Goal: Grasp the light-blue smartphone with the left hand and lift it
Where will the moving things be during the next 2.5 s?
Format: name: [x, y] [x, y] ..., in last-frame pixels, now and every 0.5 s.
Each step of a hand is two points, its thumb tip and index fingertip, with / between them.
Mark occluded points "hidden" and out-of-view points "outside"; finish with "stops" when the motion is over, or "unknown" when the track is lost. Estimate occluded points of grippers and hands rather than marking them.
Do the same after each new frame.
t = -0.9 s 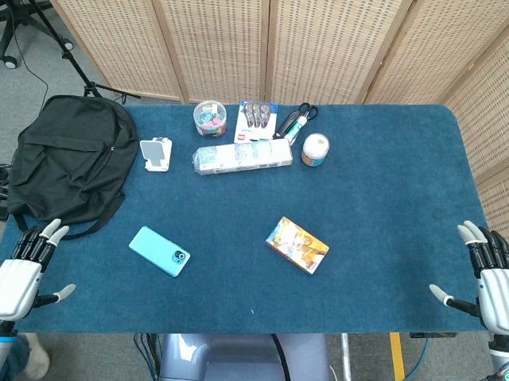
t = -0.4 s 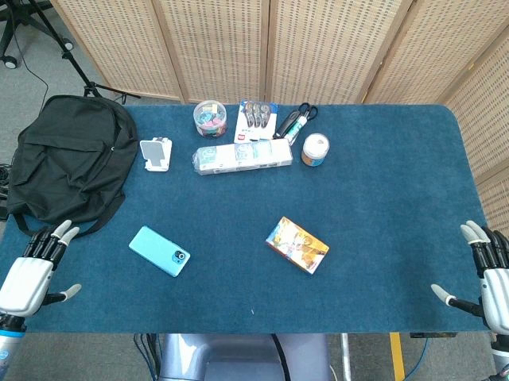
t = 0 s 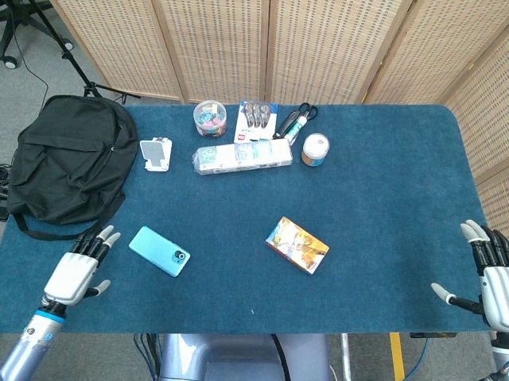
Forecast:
light-blue smartphone: [159, 251] [159, 251] [159, 251] [160, 249] [159, 239] [165, 228]
left robot hand: [109, 282]/[120, 234] [146, 269]/[162, 232] [155, 265]/[174, 229] [156, 264]/[169, 240] [155, 251]/[167, 236] [165, 228]/[173, 216]

